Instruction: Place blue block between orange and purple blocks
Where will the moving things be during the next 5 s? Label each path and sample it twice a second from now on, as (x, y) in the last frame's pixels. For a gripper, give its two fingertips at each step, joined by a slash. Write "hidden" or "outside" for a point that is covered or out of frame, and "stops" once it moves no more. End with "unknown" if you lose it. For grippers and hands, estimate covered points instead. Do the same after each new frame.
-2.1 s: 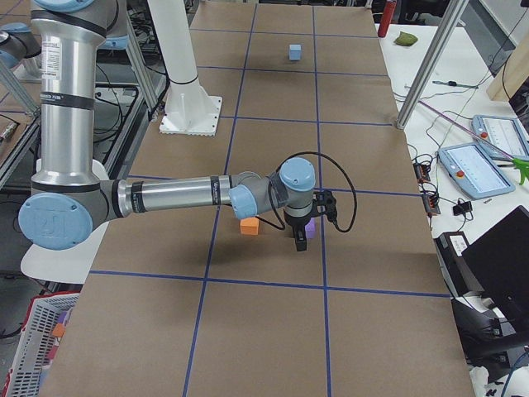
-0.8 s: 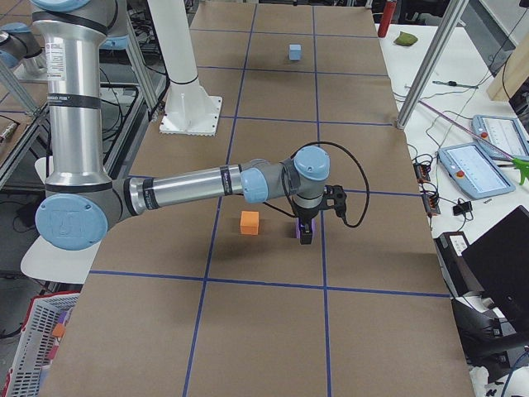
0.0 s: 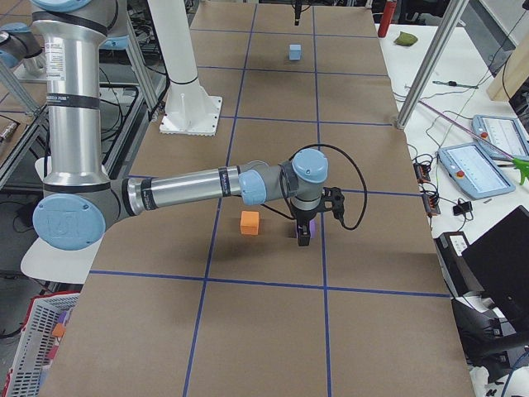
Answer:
light blue block: (295, 52) (295, 52) (295, 52) (296, 53) (299, 59) (293, 84) (287, 107) (284, 119) (282, 127) stops
robot's left gripper: (296, 22)/(295, 28) (300, 35)/(300, 43) (294, 47)/(294, 56) (293, 49)/(292, 58) (299, 54)/(299, 59) (293, 79)/(293, 83) (285, 110)/(284, 116) (279, 123)/(278, 130) (284, 119)/(283, 128) (294, 103)/(293, 114) (295, 74)/(295, 84)
robot's right gripper: (299, 217)/(301, 243) (299, 217)/(301, 242) (299, 216)/(302, 241) (299, 216)/(301, 241) (297, 213)/(300, 238) (297, 211)/(300, 237) (298, 210)/(301, 236) (298, 208)/(301, 233) (298, 204)/(302, 229) (300, 178)/(302, 201) (297, 137)/(296, 156)

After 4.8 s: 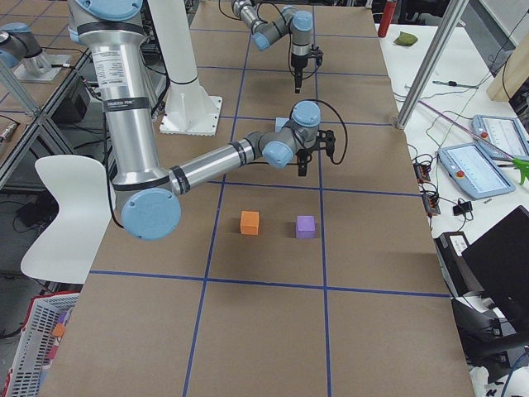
light blue block: (282, 127) (282, 127) (282, 127) (282, 127) (286, 130) (291, 133) (289, 155) (285, 184) (281, 212) (282, 225) (282, 227)
robot's left gripper: (295, 84)/(295, 94) (294, 65)/(294, 75) stops
robot's right gripper: (300, 152)/(301, 173) (292, 116)/(288, 134) (288, 111)/(283, 126) (286, 117)/(283, 131) (283, 120)/(281, 133) (292, 123)/(290, 133) (293, 149)/(290, 159) (285, 188)/(283, 200) (281, 208)/(279, 219) (284, 220)/(282, 232) (283, 219)/(281, 231)

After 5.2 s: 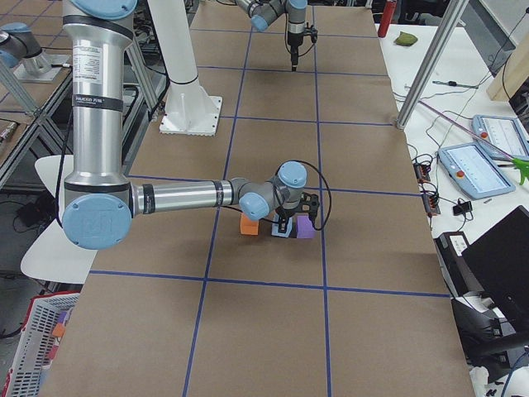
robot's left gripper: (291, 64)/(292, 73) (291, 63)/(292, 72) (291, 63)/(292, 72) (291, 63)/(292, 72) (297, 49)/(295, 58) (301, 18)/(297, 26) outside/(298, 3) stops
robot's right gripper: (283, 219)/(281, 231) (283, 216)/(281, 231) (283, 206)/(281, 228) (284, 196)/(282, 219) (297, 207)/(297, 231) (301, 213)/(302, 239) (299, 215)/(300, 241) (297, 218)/(297, 244) stops

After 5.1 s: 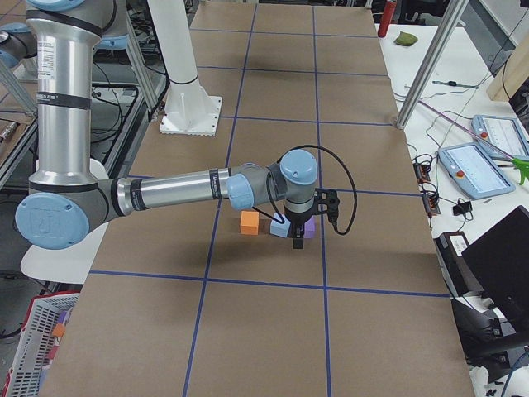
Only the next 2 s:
robot's right gripper: (298, 219)/(298, 245) (297, 218)/(297, 244) (293, 219)/(293, 246) (286, 220)/(285, 246) (296, 221)/(296, 248)

